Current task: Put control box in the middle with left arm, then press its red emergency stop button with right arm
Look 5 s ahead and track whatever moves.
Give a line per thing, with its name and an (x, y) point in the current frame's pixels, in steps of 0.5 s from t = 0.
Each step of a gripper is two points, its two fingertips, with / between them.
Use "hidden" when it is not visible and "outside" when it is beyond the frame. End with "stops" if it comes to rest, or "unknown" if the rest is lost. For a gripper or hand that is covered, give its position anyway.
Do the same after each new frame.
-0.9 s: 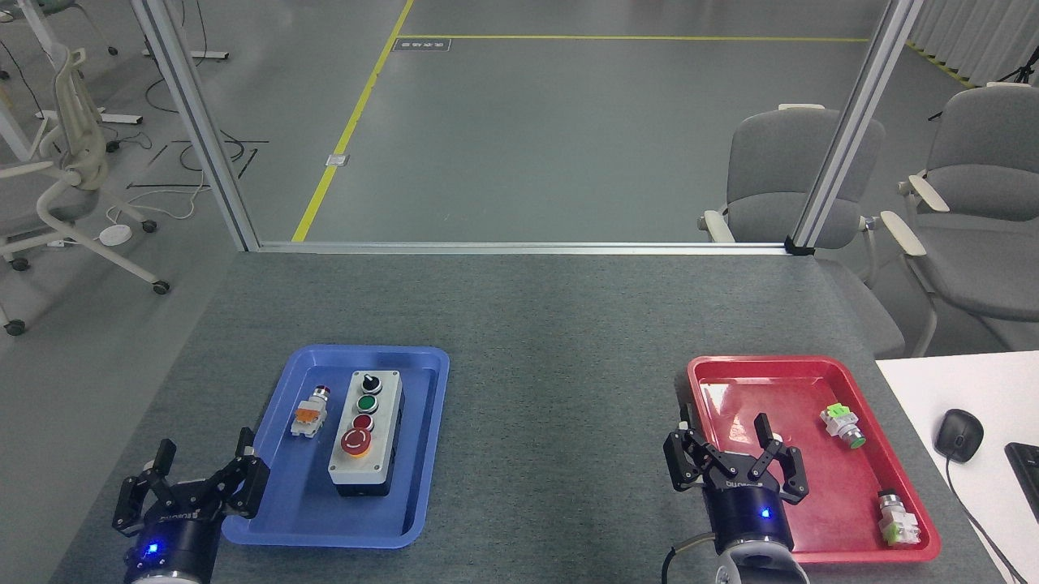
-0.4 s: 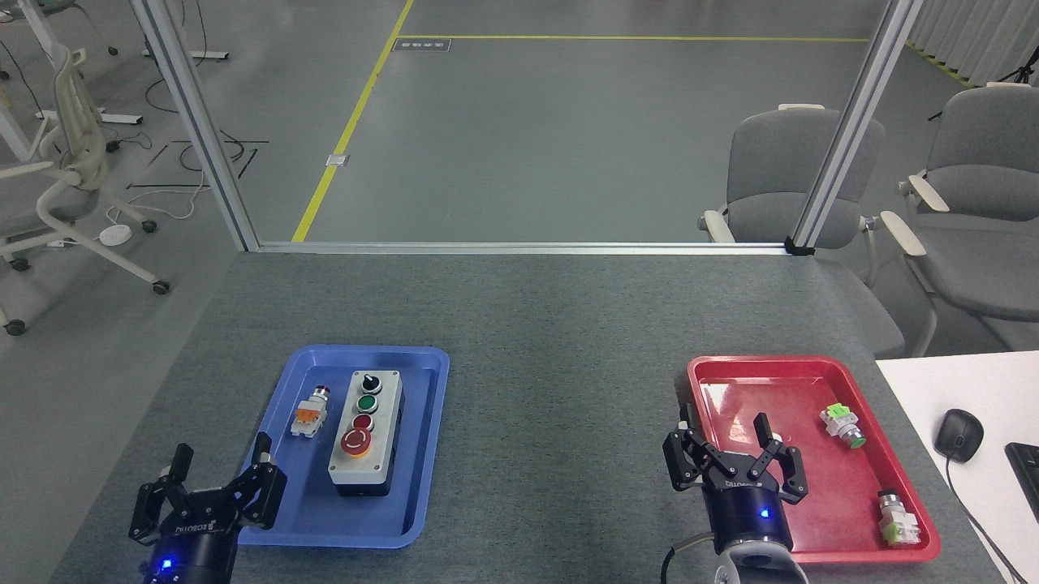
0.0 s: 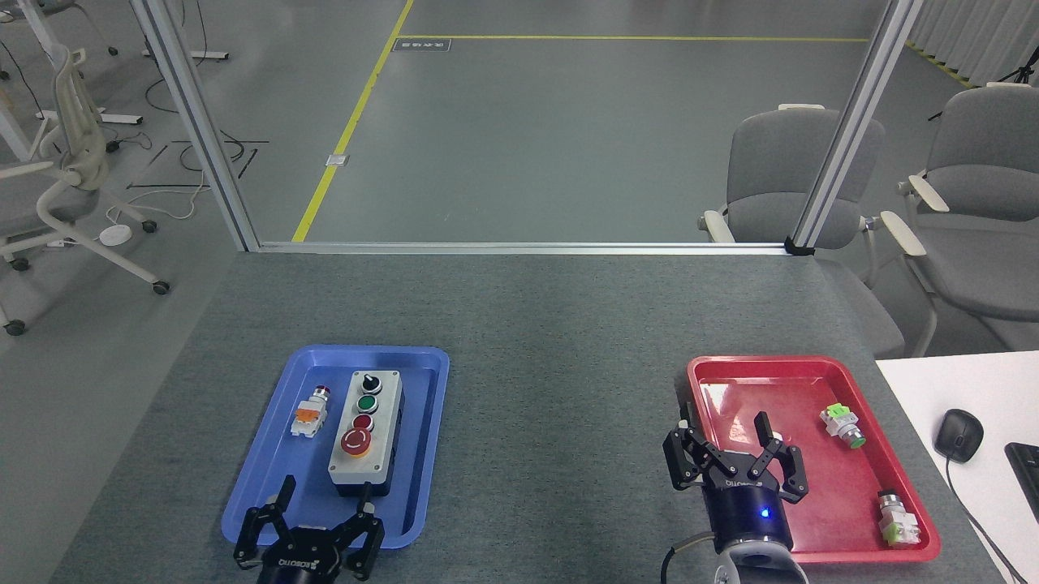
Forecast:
grey control box with buttons: (365, 432) (365, 432) (365, 432) (372, 428) (378, 421) (372, 376) (503, 399) (590, 452) (602, 470) (595, 469) (570, 467)
robot's left gripper: (290, 477)/(360, 481) (331, 488)/(397, 490) (328, 479)/(392, 478) (335, 466)/(398, 465) (368, 446)/(390, 446) (364, 394)/(364, 394) (507, 420)/(507, 420) (586, 478)/(586, 478) (572, 481)/(609, 503) (557, 471)/(615, 505) (429, 477)/(486, 513)
robot's right gripper: (754, 412)/(686, 404) (754, 411)/(687, 403) (756, 410)/(688, 402) (756, 410)/(688, 403) (756, 410)/(689, 403) (755, 411)/(688, 404) (754, 411)/(686, 404) (756, 410)/(688, 404) (739, 409)/(672, 405) (722, 407)/(664, 404) (670, 401)/(659, 401)

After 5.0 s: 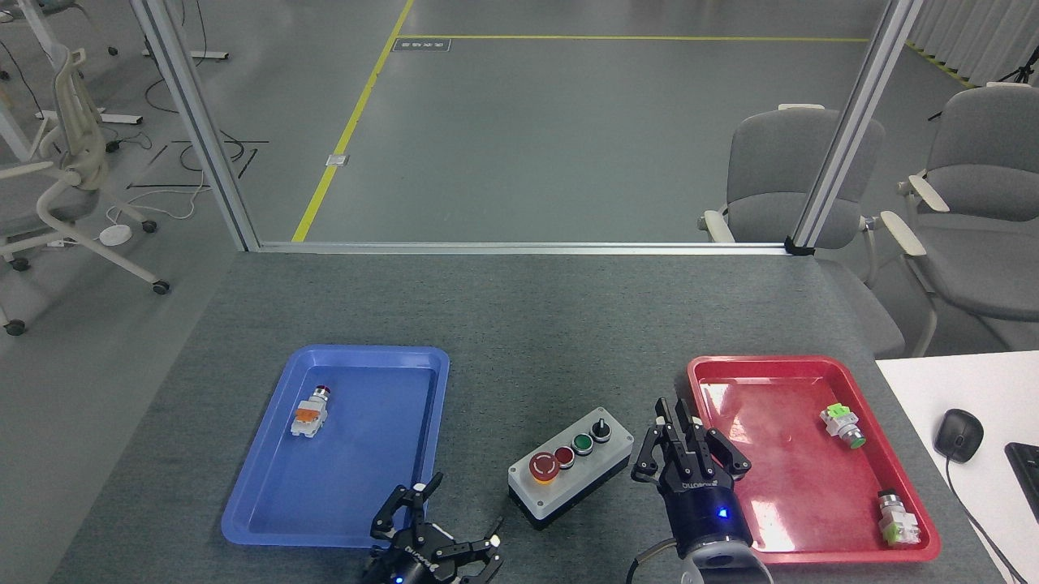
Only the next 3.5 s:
robot's left gripper: (434, 476)/(491, 512) (196, 408)/(266, 414) (151, 387)/(219, 367) (154, 388)/(223, 369) (160, 413)/(229, 394) (228, 437)/(291, 419) stops
robot's right gripper: (671, 401)/(660, 401) (617, 411)/(617, 411) (556, 434)/(556, 434) (544, 456)/(544, 456) (558, 446)/(558, 446) (703, 410)/(637, 411) (774, 414)/(704, 412) (783, 422)/(714, 417)

